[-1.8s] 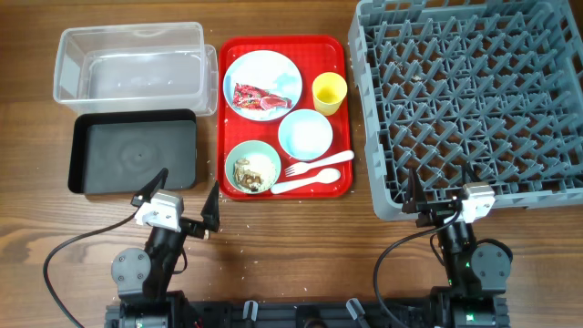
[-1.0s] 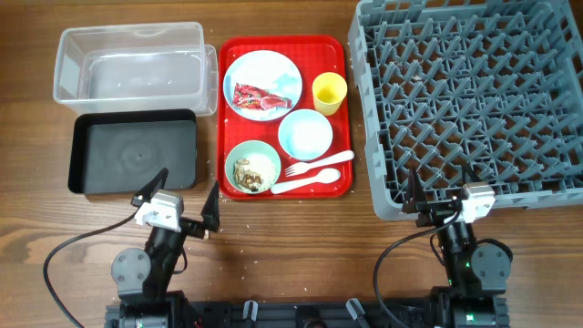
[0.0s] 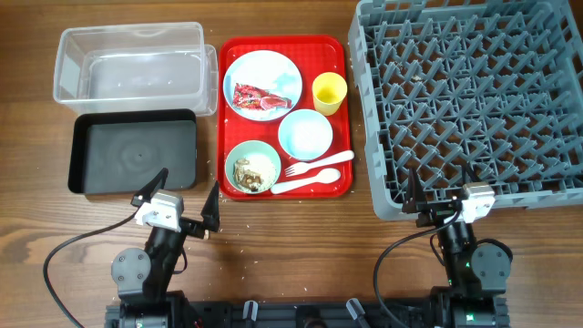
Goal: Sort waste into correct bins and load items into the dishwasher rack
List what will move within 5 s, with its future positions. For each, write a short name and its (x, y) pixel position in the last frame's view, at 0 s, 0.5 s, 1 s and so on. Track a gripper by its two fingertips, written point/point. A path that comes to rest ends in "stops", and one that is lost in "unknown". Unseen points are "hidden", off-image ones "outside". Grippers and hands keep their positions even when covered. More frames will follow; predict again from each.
red wrapper: (261, 98) (261, 98) (261, 98) (261, 98) (261, 98) (261, 98) (260, 102) (257, 99) (195, 63) (187, 66) (191, 72)
crumpled white napkin: (261, 80) (261, 80) (261, 80) (261, 80) (261, 80) (261, 80) (259, 85) (254, 84) hidden (151, 71) (151, 71)
robot's left gripper: (167, 170)/(215, 183) (163, 170)/(212, 181) (171, 168)/(219, 184) (174, 152)/(222, 177) (234, 69)/(274, 89) (256, 60)/(289, 74) (258, 75)/(279, 102) (267, 85)/(267, 85) (186, 31)/(186, 31) (149, 60)/(185, 46) (246, 41)/(280, 40)
robot's right gripper: (413, 169)/(462, 164) (413, 169)/(462, 164) (407, 169)/(458, 156) (404, 163)/(458, 138) (390, 129)/(434, 108) (385, 128)/(425, 113) (382, 127)/(421, 117) stops

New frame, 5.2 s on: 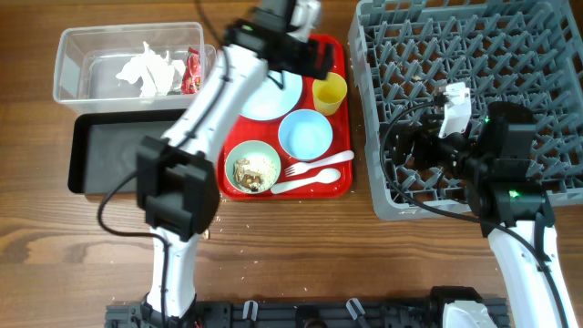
yellow cup: (329, 93) (329, 93) (340, 87) (351, 82) (367, 81) (387, 83) (412, 123) (422, 157) (420, 172) (412, 183) (409, 186)
robot's left gripper: (295, 54)/(334, 66) (303, 78)/(325, 84) (318, 79)/(318, 79) (331, 74)/(331, 74) (353, 88)/(353, 88) (303, 65)/(303, 51) (260, 83)/(280, 74) (259, 86)/(282, 80) (259, 86)/(282, 80) (260, 86)/(282, 80) (278, 106)/(302, 106)
robot's right gripper: (382, 127)/(420, 117) (382, 128)/(420, 119) (384, 111)/(421, 107) (360, 99)/(376, 80) (363, 92)/(371, 82) (395, 86)/(402, 82) (421, 122)/(441, 132) (416, 153)/(442, 161) (418, 165)/(444, 173) (405, 147)/(439, 156) (403, 135)/(438, 144)

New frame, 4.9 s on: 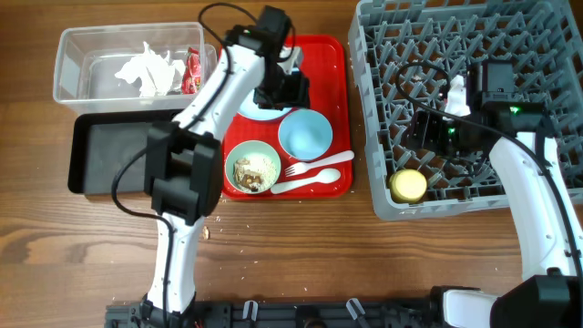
green bowl: (252, 167) (252, 167) (252, 167) (252, 165) (233, 142) (179, 132) (153, 121) (127, 111) (214, 131) (249, 143) (250, 143)
rice and food scraps: (252, 172) (252, 172) (252, 172) (252, 170) (233, 149) (177, 145) (154, 151) (130, 158) stops
robot's left gripper: (285, 107)/(309, 107) (266, 139)/(291, 140) (272, 160)/(294, 162) (281, 170)/(281, 170) (261, 137)/(261, 137) (177, 120)/(177, 120) (119, 110)/(119, 110) (114, 104)/(114, 104) (210, 105)/(211, 105) (268, 149)/(279, 150) (245, 116)/(272, 115)
robot's right gripper: (404, 137)/(438, 146) (403, 134)/(438, 144) (403, 134)/(438, 143) (403, 134)/(438, 143) (403, 134)/(438, 143) (403, 134)/(438, 143) (403, 133)/(438, 142) (403, 131)/(438, 140) (403, 129)/(438, 138) (402, 130)/(437, 139) (354, 97)/(387, 99)

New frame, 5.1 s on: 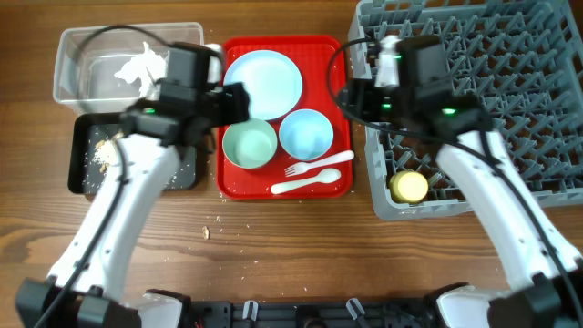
green bowl: (250, 143) (250, 143) (250, 143) (250, 143) (250, 143) (250, 143) (250, 143) (250, 143) (250, 143) (250, 142) (272, 131)
light blue bowl: (305, 134) (305, 134) (320, 95) hidden (420, 16) (406, 25) (394, 35) (387, 48) stops
robot's left gripper: (222, 105)/(251, 101) (160, 115)/(203, 96) stops
robot's right gripper: (340, 94)/(372, 94) (323, 129)/(338, 129) (336, 125)/(337, 125) outside (435, 16)/(435, 16) (415, 25)/(424, 23) (388, 30)/(403, 23) (359, 38)/(389, 24) (266, 121)/(299, 116) (274, 148)/(285, 150) (274, 146)/(275, 146)

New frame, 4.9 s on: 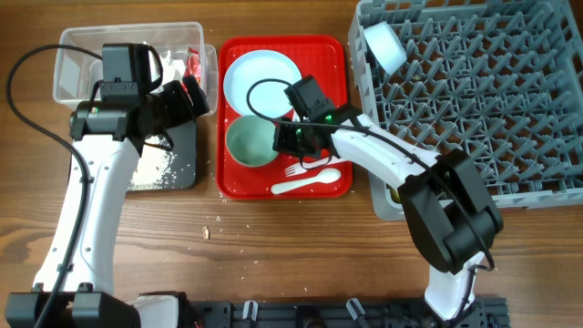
green bowl: (252, 140) (350, 93) (432, 68) (445, 75) (421, 94) (400, 110) (399, 111) stops
light blue plate: (262, 85) (262, 85) (262, 85) (262, 85) (262, 85) (262, 85) (262, 85) (262, 85) (264, 86) (258, 107) (362, 36)
robot's right gripper: (277, 146)/(277, 146) (360, 92)/(360, 92) (475, 79)/(476, 79) (445, 78)/(445, 78) (417, 87)/(425, 82) (377, 90)/(415, 68) (277, 99)/(315, 90) (278, 89)/(308, 94) (289, 109)/(298, 112) (295, 113)/(295, 113) (412, 39)/(412, 39)

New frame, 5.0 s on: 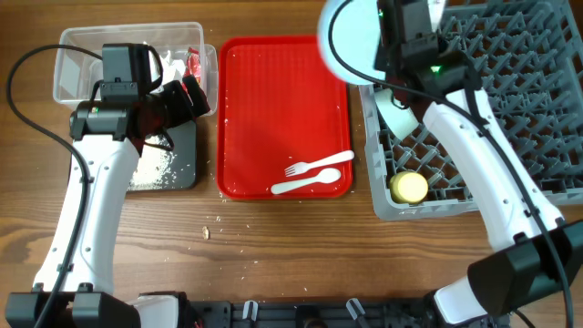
light blue plate: (362, 36) (437, 27) (438, 32) (440, 42) (441, 52) stops
white plastic fork: (319, 163) (319, 163) (319, 163) (319, 163) (319, 163) (319, 163) (319, 163) (315, 161) (306, 156) stops
robot's right gripper: (412, 39)/(412, 39) (489, 32)/(490, 32) (485, 42)/(485, 42) (495, 16)/(495, 16) (436, 40)/(484, 24) (334, 63)/(370, 72) (317, 144)/(339, 168) (312, 145)/(329, 165) (308, 155)/(308, 155) (285, 143)/(305, 151) (274, 158)/(292, 166)

